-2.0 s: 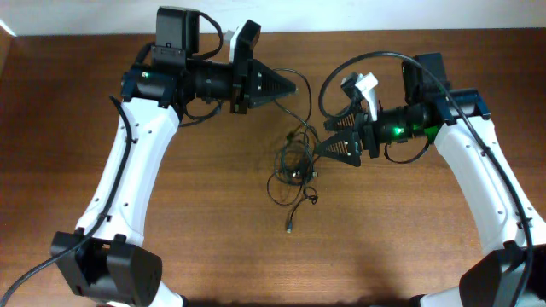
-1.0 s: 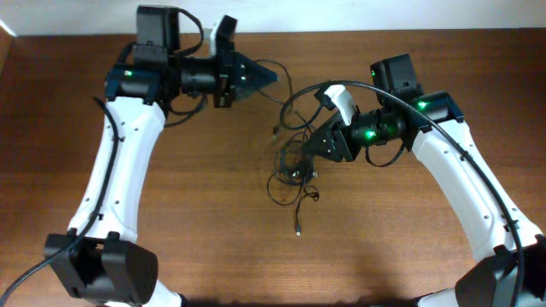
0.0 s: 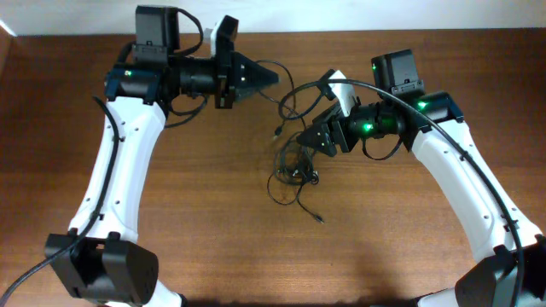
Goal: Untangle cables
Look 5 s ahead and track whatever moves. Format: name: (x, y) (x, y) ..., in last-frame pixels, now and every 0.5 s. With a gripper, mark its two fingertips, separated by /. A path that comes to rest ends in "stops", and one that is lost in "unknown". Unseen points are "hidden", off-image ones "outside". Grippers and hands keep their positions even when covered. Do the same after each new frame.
knotted black cable: (295, 133) (297, 134) (303, 136) (324, 119) (329, 97) (324, 90) (318, 100) (317, 100) (315, 107) (299, 95) (295, 95)
robot's left gripper: (277, 78)/(277, 78) (279, 79)/(279, 79) (260, 88)/(279, 62) (260, 102)/(282, 86) (277, 91)/(283, 103) (286, 93)/(290, 113) (301, 87)/(303, 108) (302, 93)/(303, 98) (301, 93)/(301, 93) (279, 58)/(279, 58) (285, 52)/(285, 52)
robot's right gripper: (298, 139)/(313, 123) (296, 135)/(296, 135) (298, 136)/(298, 136) (323, 95)/(323, 95) (325, 67)/(325, 67) (317, 60)/(317, 60) (310, 73)/(310, 73) (311, 73)/(311, 73) (314, 74)/(329, 86) (315, 106)/(348, 107) (284, 117)/(317, 106)

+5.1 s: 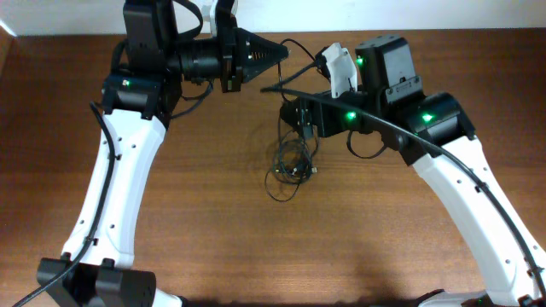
knotted black cable: (295, 96) (298, 93) (293, 95) (299, 89) (297, 98) (294, 109) (290, 111) (286, 113) (280, 119) (275, 124) (270, 118)
robot's left gripper: (285, 52)/(285, 52) (285, 51)/(285, 51) (281, 51)/(281, 51) (280, 62)/(280, 62) (279, 61)/(279, 61) (283, 65)/(283, 65) stops
robot's right gripper: (284, 113)/(314, 104) (300, 107)/(301, 107) (285, 108)/(316, 107) (291, 94)/(324, 98) (290, 85)/(321, 88) (288, 88)/(320, 92) (289, 109)/(320, 114) (281, 112)/(309, 116) (280, 128)/(307, 131) (272, 135)/(297, 138) (261, 148)/(287, 146)

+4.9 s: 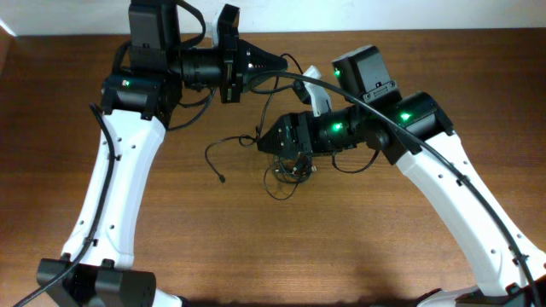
knotted black cable: (265, 122) (289, 100) (288, 94) (285, 104) (286, 108) (289, 96) (286, 90) (284, 89) (285, 90) (284, 91) (274, 108)
robot's left gripper: (285, 64)/(285, 64) (276, 59)/(276, 59) (276, 59)/(276, 59) (271, 63)/(271, 63) (271, 64)/(271, 64) (278, 52)/(278, 52) (278, 44)/(278, 44) (273, 39)/(273, 39) (274, 40)/(274, 40) (275, 39)/(275, 39) (253, 30)/(253, 30)
robot's right gripper: (260, 146)/(286, 145) (270, 132)/(301, 129) (280, 99)/(317, 95) (289, 119)/(331, 117) (285, 133)/(324, 131) (259, 123)/(295, 117) (273, 114)/(275, 114) (261, 116)/(287, 112) (260, 114)/(277, 111) (265, 113)/(266, 113) (271, 122)/(272, 122)

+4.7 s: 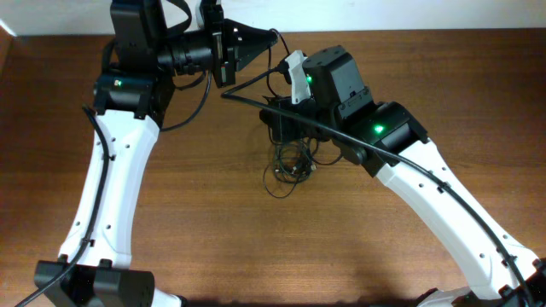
knotted black cable: (282, 91) (268, 119) (256, 142) (258, 145) (261, 145) stops
robot's left gripper: (274, 38)/(274, 38) (243, 31)/(243, 25) (228, 53)/(237, 44) (224, 63)/(237, 69) (245, 97)/(260, 111) (248, 92)/(260, 103) (262, 91)/(270, 100) (265, 91)/(271, 97) (268, 92)/(271, 96) (269, 94)/(269, 94) (266, 91)/(266, 91)
robot's right gripper: (264, 114)/(264, 114) (281, 132)/(281, 132) (270, 122)/(270, 122) (276, 118)/(277, 117) (279, 117)/(279, 117) (274, 117)/(274, 117) (276, 118)/(276, 118) (278, 118)/(278, 118) (280, 116)/(281, 116) (281, 114)/(282, 114) (286, 115)/(286, 115)

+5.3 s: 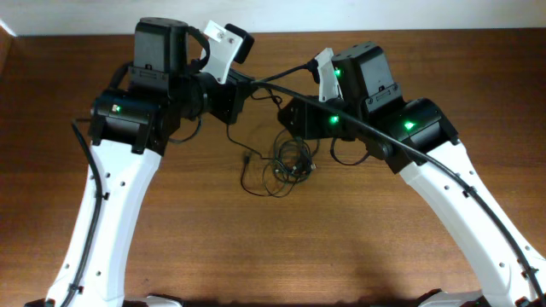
knotted black cable: (259, 140) (265, 140) (267, 141) (267, 141) (267, 141) (265, 138) (250, 123) (257, 126) (260, 127) (261, 130) (261, 146)
robot's left gripper: (256, 85)/(256, 85) (262, 89)/(262, 89) (265, 92)/(265, 92) (264, 91)/(264, 91) (264, 90)/(264, 90) (256, 85)/(256, 85) (233, 75)/(233, 75) (252, 82)/(252, 82) (260, 86)/(260, 86) (252, 83)/(252, 83) (223, 77)/(254, 81)
robot's right gripper: (280, 115)/(301, 114) (281, 98)/(308, 98) (285, 100)/(299, 102) (284, 104)/(291, 106) (286, 105)/(287, 106) (292, 110)/(292, 110) (294, 106)/(301, 108) (278, 105)/(290, 109) (283, 107)/(284, 107) (287, 108)/(287, 108) (296, 110)/(296, 110)

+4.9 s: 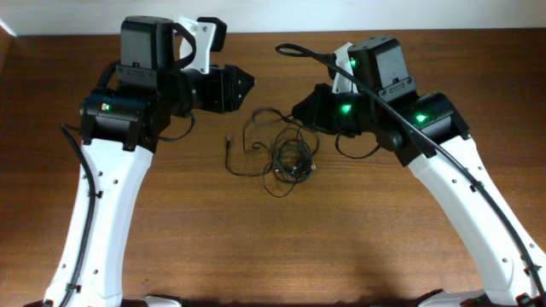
knotted black cable: (261, 141) (259, 179) (259, 179) (259, 179) (259, 179) (260, 181) (260, 170) (263, 149) (262, 151) (252, 149) (254, 157)
robot's left gripper: (226, 77)/(253, 81) (229, 93)/(257, 100) (163, 107)/(208, 93) (138, 120)/(180, 98) (138, 120)/(180, 98) (138, 120)/(180, 98) (138, 120)/(180, 98) (146, 116)/(188, 95) (211, 97)/(235, 93) (217, 88)/(237, 94) (226, 86)/(244, 103)
robot's right gripper: (296, 111)/(296, 111) (295, 108)/(295, 108) (270, 167)/(307, 166) (250, 213)/(284, 208) (254, 205)/(277, 205) (259, 213)/(263, 213) (259, 202)/(259, 202) (265, 154)/(265, 154) (269, 147)/(269, 147) (264, 126)/(264, 126) (262, 134)/(262, 134)

